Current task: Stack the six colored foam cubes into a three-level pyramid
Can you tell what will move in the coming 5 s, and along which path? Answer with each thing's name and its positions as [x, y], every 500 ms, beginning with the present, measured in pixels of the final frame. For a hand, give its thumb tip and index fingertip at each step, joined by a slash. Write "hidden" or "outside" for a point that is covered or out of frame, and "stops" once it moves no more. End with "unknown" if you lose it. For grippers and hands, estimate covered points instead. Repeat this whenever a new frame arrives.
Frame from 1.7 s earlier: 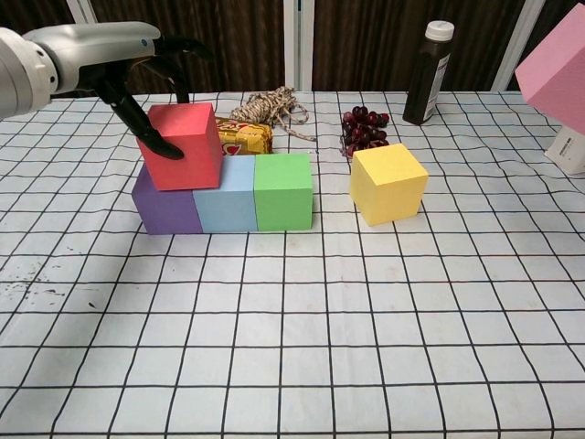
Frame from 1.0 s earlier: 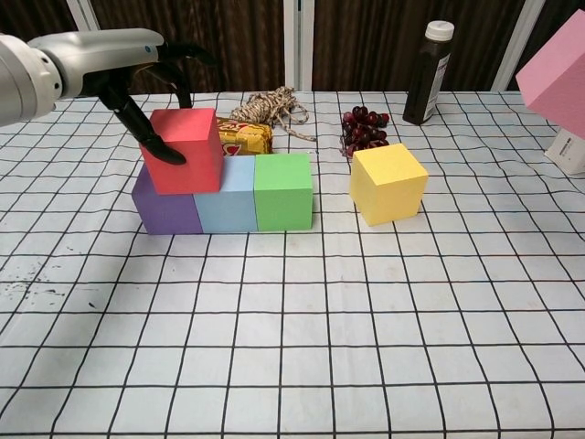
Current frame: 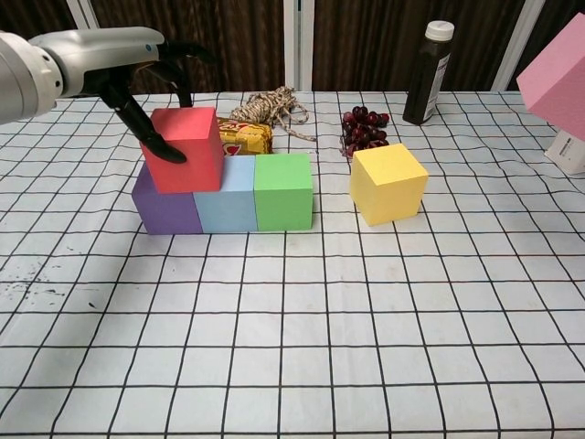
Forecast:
pink foam cube: [580, 78] [580, 79] [581, 80] [524, 68] [356, 102] [314, 116] [283, 125] [272, 129] [263, 134] [257, 138] [254, 143]
left robot hand: [185, 160]/[186, 110] [186, 163]/[198, 104] [186, 162]/[206, 80] [40, 138]/[57, 31] outside outside outside outside outside outside outside
right robot hand: outside outside outside [555, 86]/[539, 18] [384, 114]/[355, 57] [334, 128]/[315, 74] [297, 137]/[286, 85] [284, 139]/[275, 88] [275, 144]/[268, 93] [268, 149]/[264, 97] [264, 153]/[263, 102]

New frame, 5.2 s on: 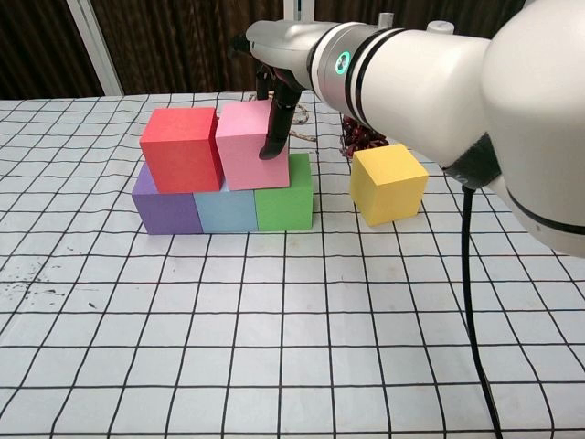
right robot hand: [262, 155]/[262, 103] [259, 155]/[259, 103] [259, 156]/[259, 104] [259, 158]/[260, 105] [258, 160]/[259, 107] [265, 166]/[254, 98] [250, 126]/[240, 46] [198, 138]/[196, 64] [168, 155]/[170, 91] [169, 150]/[179, 108] [167, 145]/[179, 104]

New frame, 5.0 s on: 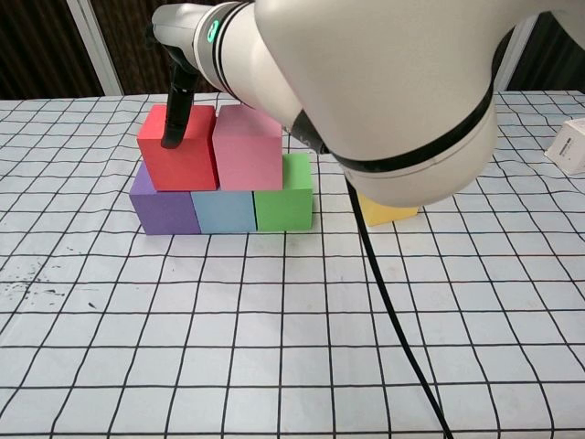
yellow foam cube: [388, 184] [388, 184] [388, 184] [388, 184] [388, 184] [388, 184] [388, 184] [388, 184] [388, 184] [387, 177] [386, 141]
right robot hand: [167, 145]/[179, 104] [171, 142]/[182, 102] [174, 142]/[185, 102] [172, 145]/[182, 104] [174, 146]/[184, 106] [173, 149]/[181, 103] [193, 140]/[191, 69] [306, 105]/[291, 23] [414, 161]/[377, 93] [417, 184]/[381, 123] [409, 141]/[387, 95]

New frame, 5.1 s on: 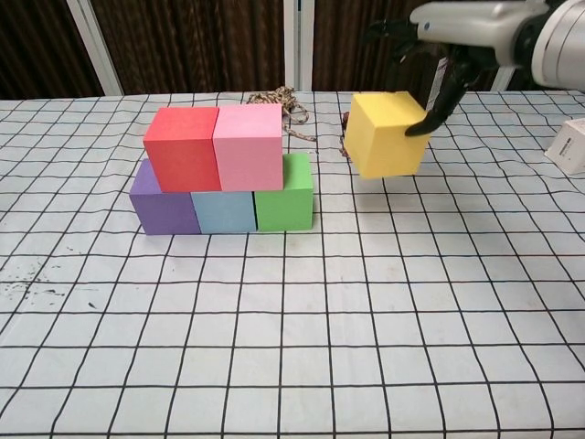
yellow foam cube: [386, 134] [342, 30] [220, 27] [193, 52] [187, 68] [189, 75] [194, 75] [195, 79] [190, 81] [190, 84] [194, 89]
right robot hand: [408, 133]/[388, 90] [359, 13]/[343, 0] [231, 6]/[229, 0] [198, 39]/[199, 4] [188, 58]/[192, 17] [189, 65]/[194, 24] [193, 67]/[198, 26] [194, 71]/[199, 30] [188, 74]/[194, 33] [189, 76]/[195, 35] [194, 82]/[198, 41]

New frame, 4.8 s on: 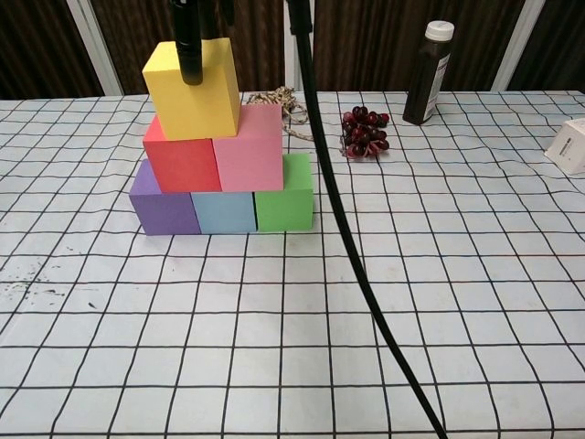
right robot hand: [193, 81]/[197, 40] [195, 83]/[199, 41] [194, 87]/[198, 34] [187, 79]/[192, 14] [193, 82]/[195, 21] [200, 83]/[202, 35] [200, 71]/[204, 30] [197, 72]/[203, 31] [195, 78]/[201, 38] stops

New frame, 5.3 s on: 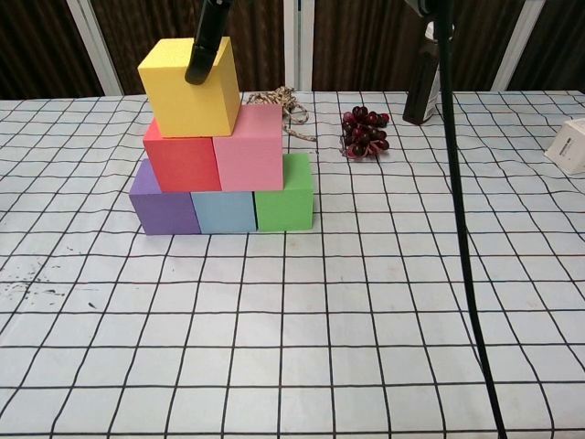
right robot hand: [194, 80]/[199, 40] [194, 82]/[200, 41] [195, 85]/[201, 42] [199, 90]/[204, 34] [201, 85]/[203, 17] [274, 87]/[270, 8] [334, 131]/[321, 48] [334, 174]/[318, 93] [323, 182]/[310, 100] [316, 181]/[304, 99] [312, 184]/[298, 102]

